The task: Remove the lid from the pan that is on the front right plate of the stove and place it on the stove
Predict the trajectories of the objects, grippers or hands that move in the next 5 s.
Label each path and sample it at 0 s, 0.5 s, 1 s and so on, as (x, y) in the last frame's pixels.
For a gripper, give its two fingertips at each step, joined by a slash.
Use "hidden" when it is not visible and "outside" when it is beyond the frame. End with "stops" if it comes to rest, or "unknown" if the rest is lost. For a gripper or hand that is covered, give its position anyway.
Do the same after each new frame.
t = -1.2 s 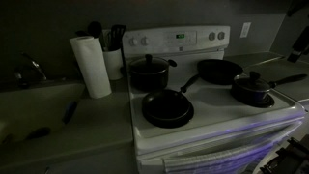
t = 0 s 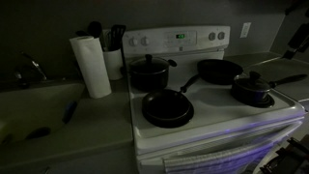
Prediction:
small glass lid with black knob: (252, 82) (252, 82) (252, 82) (252, 82) (252, 82) (252, 82) (252, 82) (252, 82) (252, 82) (254, 79) (252, 75)
gripper: (299, 52)/(288, 58) (297, 52)/(285, 57) (291, 56)/(276, 61) (280, 67)/(263, 70) (271, 74)/(255, 76) (267, 80)/(252, 80) (263, 78)/(248, 79) (260, 78)/(246, 79) (257, 79)/(250, 79) (257, 77)/(251, 77) (257, 70)/(250, 70)

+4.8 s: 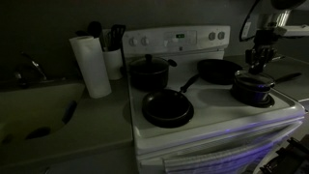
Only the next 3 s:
small glass lid with black knob: (254, 78) (247, 71) (227, 73) (217, 84) (215, 90) (214, 93) (214, 97)
gripper: (258, 73)/(251, 74) (251, 66)/(244, 67) (231, 68)/(225, 69) (219, 80)/(212, 81) (217, 92)/(211, 93) stops

